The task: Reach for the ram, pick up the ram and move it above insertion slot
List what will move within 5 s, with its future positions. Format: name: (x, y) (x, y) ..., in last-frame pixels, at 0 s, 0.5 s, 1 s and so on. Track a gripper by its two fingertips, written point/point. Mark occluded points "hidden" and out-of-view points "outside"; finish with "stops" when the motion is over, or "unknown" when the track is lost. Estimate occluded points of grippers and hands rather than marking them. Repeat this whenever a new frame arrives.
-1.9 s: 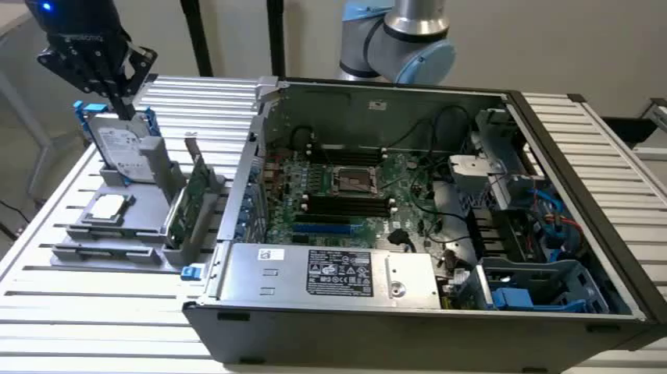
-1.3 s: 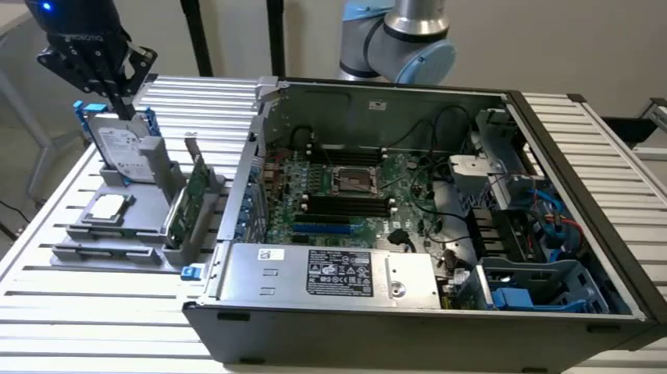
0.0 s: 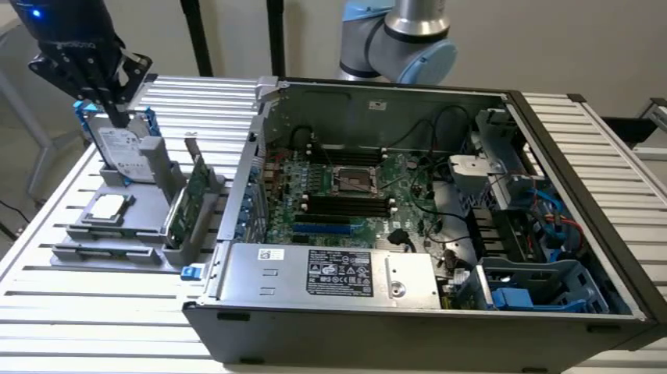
gripper: (128, 122)/(127, 122) (119, 135)/(119, 135) (109, 145)/(108, 145) (94, 153)/(94, 153) (82, 160)/(82, 160) (72, 168)/(71, 168) (68, 172)/(68, 172) stops

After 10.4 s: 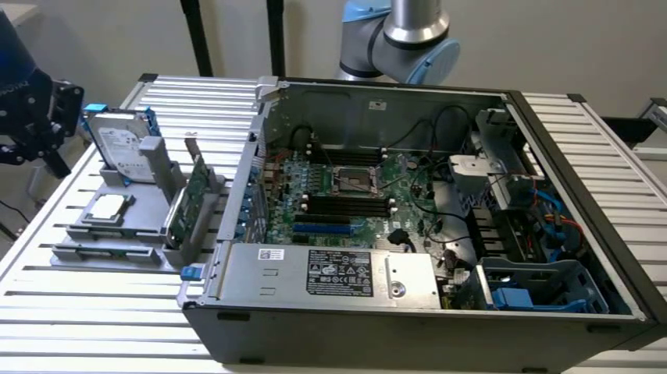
gripper: (64, 174)/(63, 175) (64, 175)/(63, 175) (64, 175)/(64, 175) (66, 175)/(65, 175) (67, 175)/(67, 175) (68, 175)/(68, 175) (69, 175)/(69, 175) (71, 173)/(67, 178) (74, 168)/(64, 184) (78, 173)/(67, 190) (81, 179)/(70, 195)

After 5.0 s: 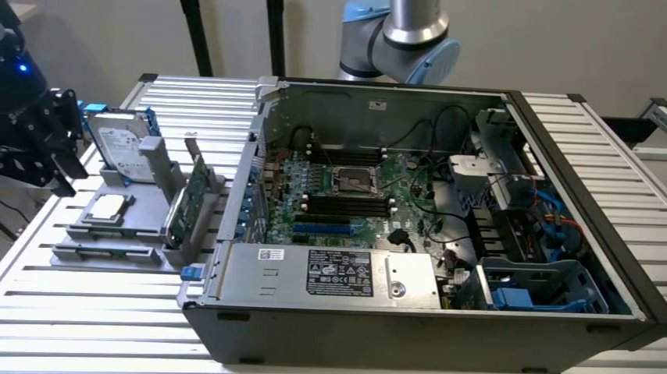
gripper: (81, 179)/(70, 195) (84, 184)/(73, 201) (87, 190)/(76, 207) (90, 196)/(79, 213) (92, 201)/(81, 218) (94, 206)/(84, 223) (96, 211)/(86, 228) (98, 216)/(89, 232) (100, 220)/(91, 237) (102, 224)/(93, 241) (103, 228)/(94, 244)

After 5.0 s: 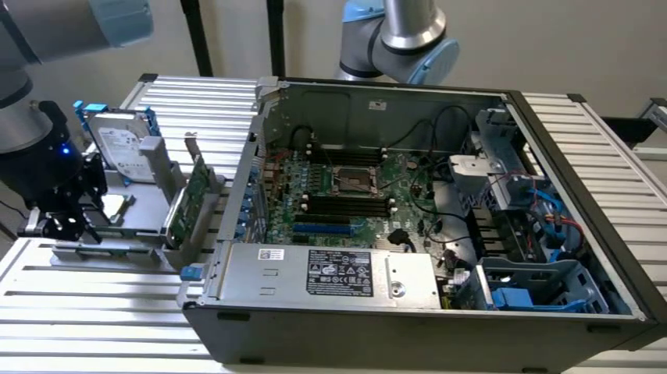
gripper: (103, 228)/(94, 244) (105, 232)/(96, 248) (106, 235)/(98, 251) (107, 238)/(99, 254) (108, 239)/(100, 256) (108, 241)/(101, 257) (110, 243)/(103, 259) (113, 244)/(106, 260) (114, 245)/(107, 261) (114, 245)/(108, 261) (112, 251)/(111, 255)

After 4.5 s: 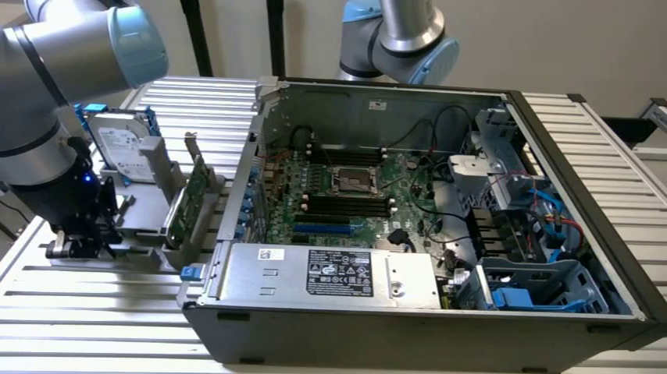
green RAM stick: (104, 251) (106, 250) (106, 249) (106, 249) (106, 249) (106, 249) (106, 249) (104, 246) (101, 240) (98, 232) (95, 223)
gripper: (114, 245)/(108, 261) (112, 251)/(111, 255) (112, 252)/(111, 254) (112, 252)/(111, 254) (112, 252)/(112, 254) (112, 252)/(112, 254) (112, 252)/(111, 254) (111, 250)/(110, 252) (107, 245)/(106, 247) (101, 235)/(100, 237) (98, 226)/(97, 228)

